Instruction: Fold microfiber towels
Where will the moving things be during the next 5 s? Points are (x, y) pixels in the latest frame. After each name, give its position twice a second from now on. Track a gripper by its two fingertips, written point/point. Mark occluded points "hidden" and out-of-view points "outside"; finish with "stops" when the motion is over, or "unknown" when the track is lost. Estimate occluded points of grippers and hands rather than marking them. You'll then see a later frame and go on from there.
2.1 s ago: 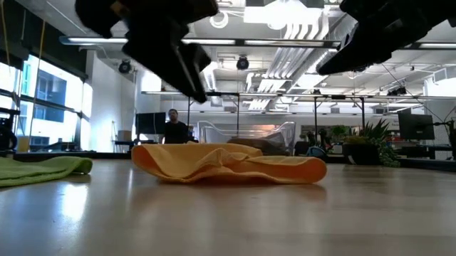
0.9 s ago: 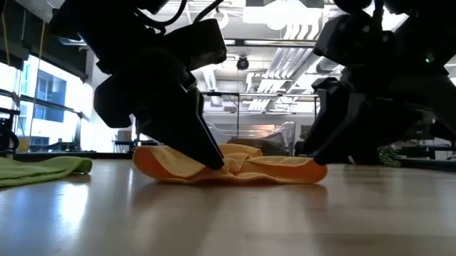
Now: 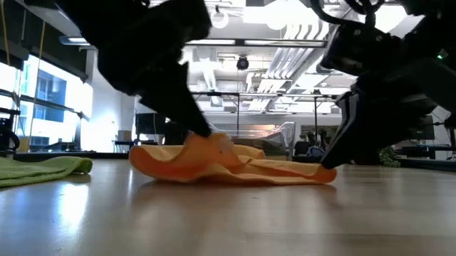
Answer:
orange microfiber towel: (226, 163) (225, 140) (234, 102) (232, 91) (241, 93) (240, 105) (224, 97) (199, 102) (173, 107) (158, 111) (159, 112)
robot's left gripper: (210, 134)/(210, 134) (186, 60)/(186, 60) (177, 19)/(177, 18) (179, 2)/(179, 2) (178, 16)/(178, 16) (149, 28)/(149, 28) outside outside (177, 1)/(177, 1) outside outside
robot's right gripper: (326, 166)/(326, 166) (338, 120)/(338, 120) (312, 39)/(312, 39) (316, 20)/(316, 20) (324, 34)/(324, 34) (348, 54)/(348, 54) (366, 21)/(366, 21) (347, 9)/(347, 9) (349, 26)/(349, 26) (331, 68)/(331, 69) (287, 105)/(286, 108)

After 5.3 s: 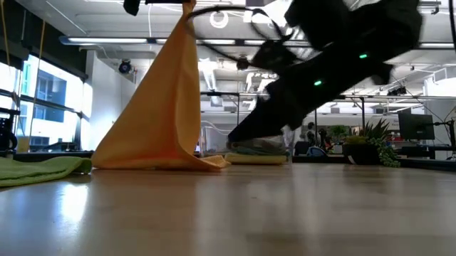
orange microfiber towel: (160, 112) (160, 112) (165, 111) (199, 107) (232, 103) (245, 99) (250, 105) (251, 116) (249, 137) (248, 164) (247, 170)
robot's left gripper: outside outside outside outside (175, 16)/(175, 16) (176, 22)/(176, 22) (178, 28)/(178, 28) (161, 31)/(161, 31) (117, 65)/(117, 65) (60, 83)/(39, 67) (158, 76)/(157, 76)
robot's right gripper: (232, 137)/(238, 134) (208, 173)/(213, 167) (226, 155)/(227, 154) (263, 81)/(263, 81) (292, 56)/(292, 56) (304, 58)/(304, 58) (314, 48)/(314, 48) (328, 65)/(328, 65) (375, 93)/(375, 93) outside/(452, 132) (364, 115)/(364, 116)

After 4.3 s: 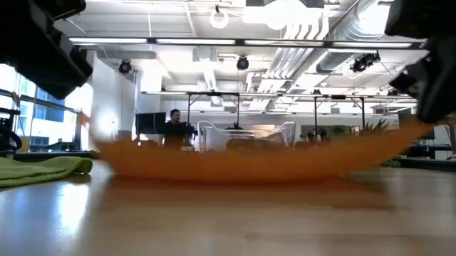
orange microfiber towel: (248, 162) (247, 168) (246, 173) (246, 174) (246, 174) (246, 174) (246, 174) (246, 174) (246, 174) (247, 173) (249, 170)
robot's left gripper: (83, 83)/(79, 79) (116, 79)/(107, 69) (185, 110)/(184, 110) (195, 116)/(195, 116) (198, 119)/(198, 119) (198, 120)/(198, 120) (193, 126)/(193, 126) stops
robot's right gripper: (425, 121)/(420, 123) (416, 111)/(407, 117) (334, 144)/(335, 145) (334, 155)/(344, 164) (307, 149)/(312, 157) (297, 141)/(300, 145) (318, 144)/(323, 152) (341, 155)/(354, 169) (331, 153)/(343, 166) (307, 152)/(316, 162) (287, 131)/(287, 131)

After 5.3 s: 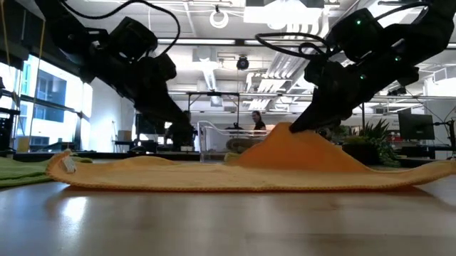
robot's left gripper: (188, 123)/(188, 122) (155, 137)/(157, 132) (159, 138)/(161, 133) (159, 137)/(161, 133) (159, 138)/(160, 133) (158, 139)/(158, 134) (158, 138)/(158, 134) (154, 142)/(154, 138) (148, 154)/(149, 149) (155, 166)/(154, 163) (143, 160)/(143, 160)
robot's right gripper: (290, 131)/(290, 131) (294, 133)/(294, 133) (314, 147)/(311, 147) (315, 135)/(306, 137) (301, 155)/(297, 163) (302, 142)/(296, 149) (316, 139)/(306, 151) (313, 157)/(305, 166) (306, 160)/(305, 161) (305, 161)/(305, 161) (306, 142)/(306, 143)

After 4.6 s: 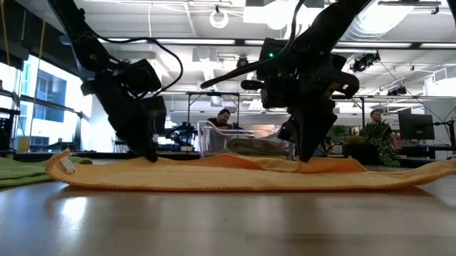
orange microfiber towel: (248, 174) (247, 164) (246, 154) (245, 147) (242, 151) (242, 159) (241, 166) (241, 174) stops
robot's left gripper: (154, 167)/(152, 164) (146, 155)/(146, 155) (153, 114)/(153, 114) (119, 96)/(119, 96) (65, 125)/(65, 125) (53, 152)/(53, 152) (41, 155)/(20, 157) (73, 119)/(64, 116) (90, 133)/(89, 132) (128, 135)/(128, 135) (126, 161)/(126, 161)
robot's right gripper: (305, 161)/(305, 161) (305, 137)/(305, 137) (325, 113)/(325, 113) (370, 75)/(370, 75) (416, 117)/(416, 117) (441, 138)/(441, 138) outside/(449, 163) (417, 145)/(411, 147) (387, 147)/(386, 151) (368, 177)/(368, 178) (326, 160)/(326, 160)

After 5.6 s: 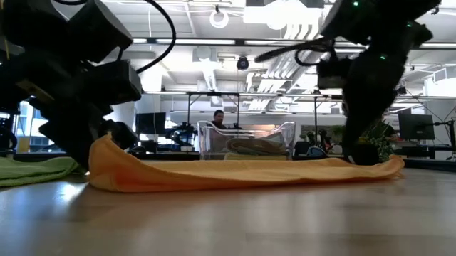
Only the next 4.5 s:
orange microfiber towel: (239, 172) (237, 173) (235, 172) (238, 174) (259, 180) (287, 185) (285, 186) (282, 183) (277, 179) (266, 171)
robot's left gripper: (99, 179)/(99, 179) (111, 179)/(111, 179) (127, 145)/(127, 145) (129, 181)/(129, 181) (143, 194)/(143, 194) (193, 166)/(193, 166) (168, 104)/(168, 104) (125, 90)/(124, 90) (126, 108)/(70, 114) (166, 146)/(120, 183)
robot's right gripper: (342, 146)/(342, 146) (371, 177)/(371, 177) (330, 163)/(330, 163) (310, 132)/(310, 132) (361, 106)/(344, 118) outside/(406, 131) (409, 196)/(356, 170) (378, 223)/(362, 213) (354, 194)/(352, 193) (336, 173)/(335, 173)

